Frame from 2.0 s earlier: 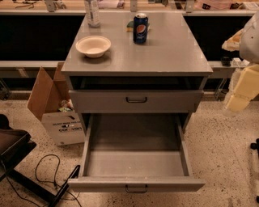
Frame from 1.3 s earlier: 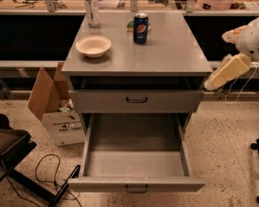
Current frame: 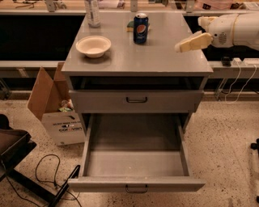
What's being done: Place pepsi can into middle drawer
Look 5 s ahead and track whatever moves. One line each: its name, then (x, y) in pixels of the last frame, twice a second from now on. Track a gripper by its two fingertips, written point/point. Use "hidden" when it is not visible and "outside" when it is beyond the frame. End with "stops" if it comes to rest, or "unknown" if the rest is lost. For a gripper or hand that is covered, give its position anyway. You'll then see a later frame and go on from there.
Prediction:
blue pepsi can: (140, 29) (140, 29) (140, 29) (140, 29) (140, 29) (140, 29) (140, 29) (138, 29) (137, 29) (146, 19) hidden
robot gripper with yellow fingers: (176, 49)/(199, 21) (163, 44)/(188, 19) (149, 36)/(176, 15) (143, 33)/(171, 14) (136, 32)/(164, 15) (130, 28)/(154, 13) (128, 25)/(147, 12) (127, 22)/(141, 12) (127, 20)/(136, 12) (136, 8)/(145, 1) outside

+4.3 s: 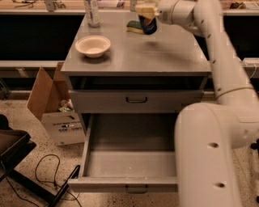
blue pepsi can: (146, 19) hidden hidden hidden (208, 47) (185, 91) (166, 109) (149, 124) (132, 135) (122, 141) (121, 136)
robot gripper with yellow fingers: (136, 8)/(145, 1) outside outside outside (196, 25)/(214, 19) (175, 76)/(191, 70) (157, 96)/(170, 89) (140, 115)/(152, 106) (124, 128)/(135, 118) (116, 135)/(125, 125) (115, 132)/(123, 121)

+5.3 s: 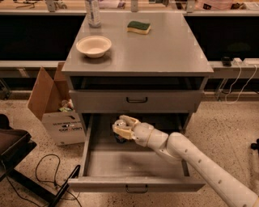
blue pepsi can: (120, 131) (119, 131) (118, 135) (116, 141) (115, 144) (115, 145) (117, 147) (120, 150) (123, 153) (131, 160) (137, 164)
robot gripper with yellow fingers: (113, 128)/(121, 117) (113, 128)/(119, 118) (111, 133)/(117, 123) (110, 138)/(115, 128) (108, 141)/(114, 131) (107, 141)/(114, 130) (106, 143)/(116, 129) (106, 147)/(118, 127) (105, 151)/(120, 125) (103, 153)/(116, 123) (104, 157)/(117, 122)

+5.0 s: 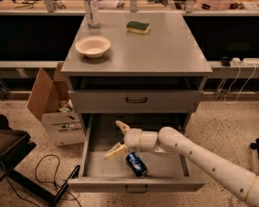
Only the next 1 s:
robot gripper with yellow fingers: (104, 157)/(117, 122) (105, 163)/(118, 124) (114, 155)/(130, 115)

